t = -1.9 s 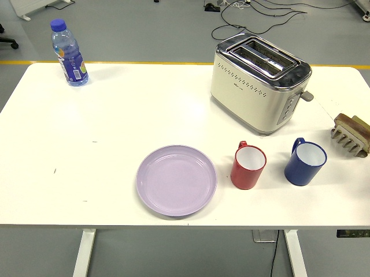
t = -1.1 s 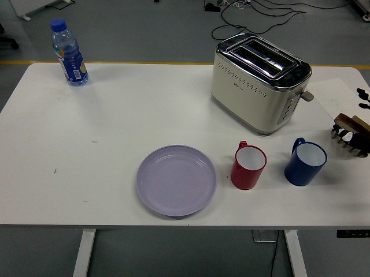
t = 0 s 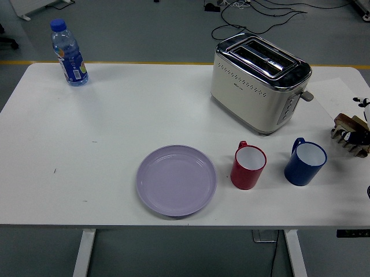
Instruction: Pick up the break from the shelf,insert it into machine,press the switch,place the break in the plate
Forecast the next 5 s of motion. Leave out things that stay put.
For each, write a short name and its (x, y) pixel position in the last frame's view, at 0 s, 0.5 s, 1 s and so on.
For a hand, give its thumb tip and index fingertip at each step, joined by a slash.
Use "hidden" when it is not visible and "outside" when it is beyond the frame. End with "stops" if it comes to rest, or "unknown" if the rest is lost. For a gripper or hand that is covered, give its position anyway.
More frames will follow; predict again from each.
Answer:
slice of bread: (353, 134) (353, 133) (354, 131) (355, 124) (363, 102) (360, 35) (315, 17) (284, 18) (268, 30) (273, 35) (272, 35)
five-fingered robot hand: (340, 132)/(354, 99) (349, 128)/(353, 113) (352, 127)/(355, 114) (358, 116)/(360, 106) (368, 90)/(369, 83) (367, 19)/(369, 13) (321, 3)/(325, 2) (287, 0)/(291, 0) (269, 14)/(274, 9) (273, 18)/(277, 12) (272, 18)/(277, 12)

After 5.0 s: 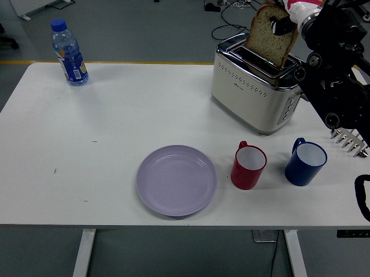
slice of bread: (272, 35) (264, 39) (264, 44) (260, 54) (254, 64) (252, 66) stops
five-fingered robot hand: (272, 18)/(277, 12) (266, 21)/(270, 14) (266, 25)/(270, 18) (261, 32)/(264, 11) (258, 34)/(266, 2) (273, 19)/(289, 0) (318, 33)/(327, 15) (335, 47)/(340, 29) (331, 55)/(334, 38) (343, 51)/(346, 35) (357, 56)/(360, 41)

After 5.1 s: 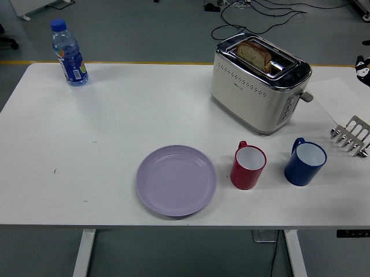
gray toaster lever: (307, 97) (307, 97) (307, 97) (307, 97) (307, 97) (307, 97) (306, 97) (305, 100) (304, 102) (303, 105) (306, 99)
five-fingered robot hand: (360, 57)/(363, 43) (321, 86)/(323, 72) (321, 90)/(323, 77) (316, 99)/(318, 86) (314, 104)/(315, 92) (311, 107)/(312, 95) (311, 106)/(311, 95) (309, 109)/(309, 98) (305, 112)/(306, 100) (305, 114)/(305, 103) (314, 107)/(314, 97)

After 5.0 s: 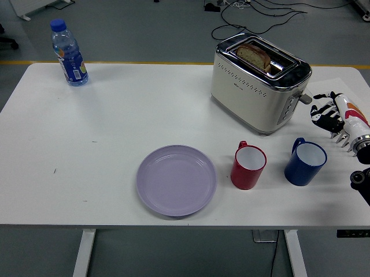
slice of bread: (251, 69) (251, 69) (251, 69) (251, 69) (251, 69) (251, 69) (252, 69) (252, 69) (254, 68) (256, 63) (261, 47)
five-fingered robot hand: (314, 107)/(314, 97) (330, 89)/(331, 78) (299, 58)/(307, 35) (261, 51)/(265, 21) (243, 54)/(247, 27) (241, 61)/(246, 36) (242, 62)/(246, 39) (245, 61)/(249, 43) (254, 54)/(255, 45) (257, 46)/(258, 40) (263, 24)/(264, 18)

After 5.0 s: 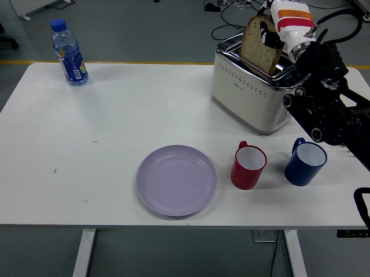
slice of bread: (261, 47) (262, 23) (250, 11) (202, 63) (174, 140) (172, 157) (173, 167) (173, 172) (175, 173) (176, 179) (176, 179)
five-fingered robot hand: (263, 24)/(264, 18) (267, 5)/(268, 2) (258, 2)/(261, 1) (207, 30)/(213, 26) (173, 110)/(179, 104) (171, 129)/(177, 124) (172, 140)/(177, 136) (172, 145)/(177, 141) (171, 148)/(176, 143) (171, 152)/(162, 139) (170, 113)/(161, 91)

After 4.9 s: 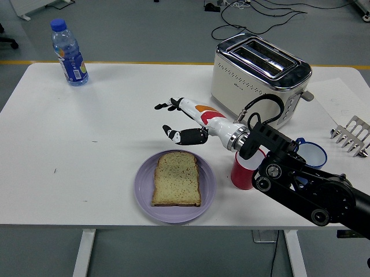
five-fingered robot hand: (165, 127)/(156, 108) (190, 55)/(181, 24) (301, 20)/(299, 4) outside outside outside outside outside outside outside outside

